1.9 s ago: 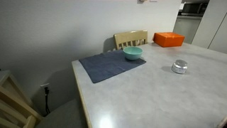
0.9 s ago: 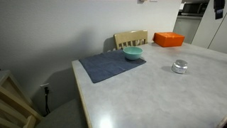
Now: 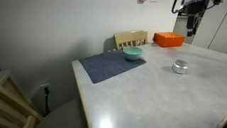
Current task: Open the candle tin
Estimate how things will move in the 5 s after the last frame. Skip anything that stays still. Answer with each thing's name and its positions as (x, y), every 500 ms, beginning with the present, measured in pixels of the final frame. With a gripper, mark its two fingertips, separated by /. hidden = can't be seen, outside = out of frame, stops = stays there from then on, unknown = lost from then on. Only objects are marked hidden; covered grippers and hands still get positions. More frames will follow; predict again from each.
silver tin lid: (181, 63) (181, 63) (181, 63) (181, 63) (181, 63) (181, 63) (181, 63) (181, 63) (181, 63) (181, 64) (184, 56)
gripper: (193, 35)/(190, 36) (188, 39)/(184, 41) (181, 48)/(174, 49) (182, 53)/(174, 55) (182, 53)/(174, 55) (183, 57)/(174, 58) (184, 60)/(174, 61) (186, 63)/(174, 63) (184, 63)/(175, 63) (183, 63)/(174, 64) (185, 59)/(176, 59)

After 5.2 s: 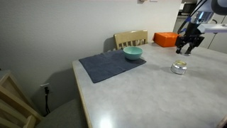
silver tin lid: (185, 53) (192, 42) (192, 47) (181, 56) (175, 57) (174, 57) (176, 58) (176, 58) (176, 58) (175, 58) (173, 58)
gripper: (187, 53)/(178, 53) (196, 41)/(188, 40) (192, 48)/(185, 47) (182, 58)/(176, 57) (177, 56)/(170, 55) (178, 58)/(171, 57) (179, 58)/(171, 58) (179, 59)/(171, 58) (179, 59)/(171, 58) (181, 58)/(170, 58) (178, 59)/(167, 58)

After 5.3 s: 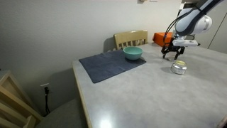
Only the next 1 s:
gripper: (175, 58)/(164, 58) (178, 55)/(166, 54) (181, 54)/(169, 54)

